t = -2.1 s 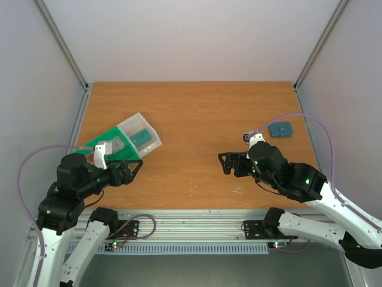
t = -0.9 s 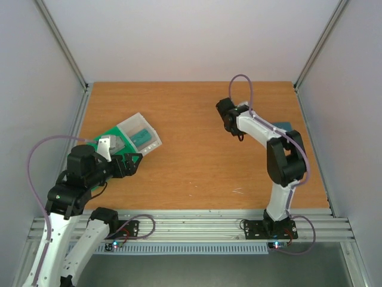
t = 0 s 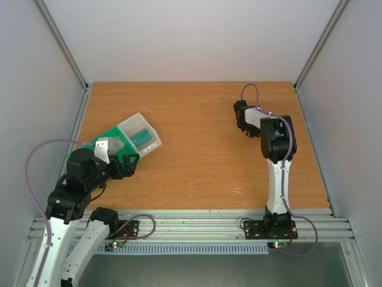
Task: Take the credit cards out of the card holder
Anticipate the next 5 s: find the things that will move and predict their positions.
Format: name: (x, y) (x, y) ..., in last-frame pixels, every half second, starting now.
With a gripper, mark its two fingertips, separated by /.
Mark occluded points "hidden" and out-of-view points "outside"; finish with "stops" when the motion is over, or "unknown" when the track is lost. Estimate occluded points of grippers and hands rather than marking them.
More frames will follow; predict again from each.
blue card holder: hidden hidden hidden (253, 133) (219, 148) (203, 173) (206, 170) (206, 170) (197, 174) stops
robot's left gripper: (119, 156)/(139, 155) (118, 155)/(139, 155) (117, 155)/(138, 155) (116, 155)/(137, 154) (116, 155)/(137, 154) (114, 155)/(136, 153) (122, 156)/(143, 154) (138, 159)/(153, 158) (148, 165)/(159, 163) (146, 164)/(158, 162) (144, 165)/(156, 163)
robot's right gripper: (269, 131)/(272, 126) (272, 129)/(273, 128) (270, 128)/(270, 128) (247, 130)/(247, 130) (216, 147)/(216, 147) (204, 175)/(205, 172) (208, 173)/(212, 166) (216, 167)/(223, 165) (200, 164)/(206, 162) (194, 170)/(200, 165) (196, 172)/(200, 167)

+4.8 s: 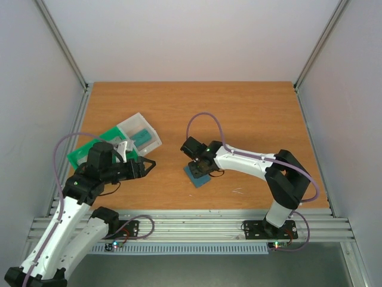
blue card holder: (196, 174) (196, 174) (196, 174) (192, 175) (188, 176) (177, 185) (179, 184) (185, 182) stops
robot's left gripper: (144, 165)/(156, 163) (143, 166)/(155, 164) (143, 166)/(155, 164) (144, 166)/(156, 164) (148, 170)/(160, 166) (151, 172)/(162, 167) (151, 173)/(162, 169) (154, 176)/(163, 172) (157, 176)/(165, 172) stops
robot's right gripper: (196, 171)/(200, 166) (195, 174)/(199, 169) (195, 172)/(197, 170) (197, 170)/(197, 170) (189, 166)/(190, 166) (179, 173)/(180, 172) (188, 172)/(188, 172) (208, 177)/(208, 177) (213, 181)/(216, 180) (185, 178)/(189, 175) (189, 181)/(193, 178)

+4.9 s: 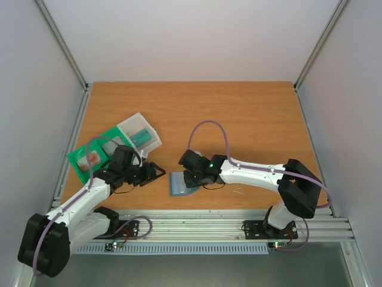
robot's left gripper: (158, 176)/(166, 173) (161, 177)/(168, 174) (166, 180)/(173, 177) (173, 177)/(175, 176) (173, 175)/(175, 174) (169, 177)/(174, 175) (172, 179)/(174, 178) (174, 177)/(174, 177) (173, 176)/(173, 176) stops
robot's right gripper: (187, 180)/(191, 177) (195, 186)/(199, 184) (194, 186)/(198, 183) (194, 187)/(198, 184) (192, 186)/(197, 183) (194, 186)/(197, 184) (195, 186)/(198, 184) (193, 188)/(199, 184) (177, 186)/(189, 179) stops

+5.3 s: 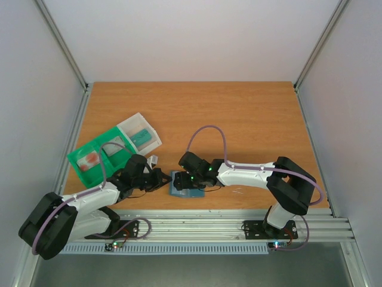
robot's right gripper: (174, 186)/(187, 179) (175, 187)/(187, 180) (185, 185)/(197, 178) (192, 181)/(202, 175) (174, 185)/(185, 178) (175, 189)/(186, 182) (177, 189)/(188, 182) (191, 186)/(202, 179) (188, 181)/(194, 177) (181, 185)/(183, 183) (183, 186)/(185, 185)

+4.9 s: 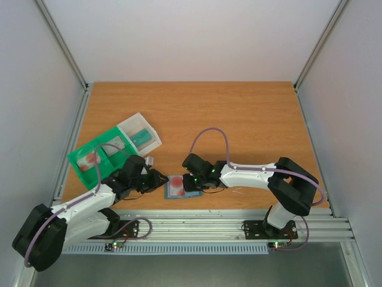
robot's left gripper: (165, 181)/(169, 180) (169, 181)/(170, 181) (169, 184)/(169, 184) (169, 183)/(169, 183) (169, 183)/(169, 183) (169, 183)/(169, 183) (169, 183)/(170, 183) (169, 183)/(170, 183) (169, 183)/(170, 183) (172, 181)/(173, 180) (174, 180)/(174, 180)

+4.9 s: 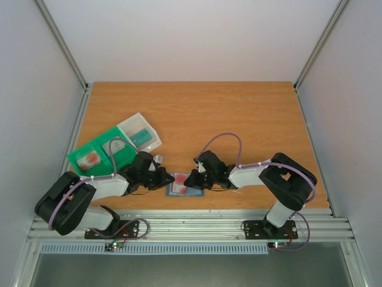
white card with red circles: (180, 184) (182, 184) (185, 184) (186, 184) (188, 184) (191, 181) (187, 170) (181, 163) (181, 163) (181, 173) (181, 181)
robot's left gripper: (174, 180)/(174, 180) (174, 180)/(174, 180) (170, 181)/(170, 181) (169, 182)/(169, 182) (169, 182)/(169, 182) (167, 181)/(169, 180) (167, 171)/(176, 167) (173, 166)/(179, 162) (176, 162)/(176, 162) (177, 172)/(177, 172) (176, 181)/(176, 181)
robot's right gripper: (184, 183)/(185, 182) (189, 182)/(190, 182) (189, 183)/(189, 183) (191, 183)/(191, 183) (192, 183)/(192, 183) (195, 179)/(195, 179) (192, 169)/(192, 169) (186, 163)/(186, 163) (186, 164)/(187, 164) (193, 170)/(197, 166) (193, 177)/(196, 170)

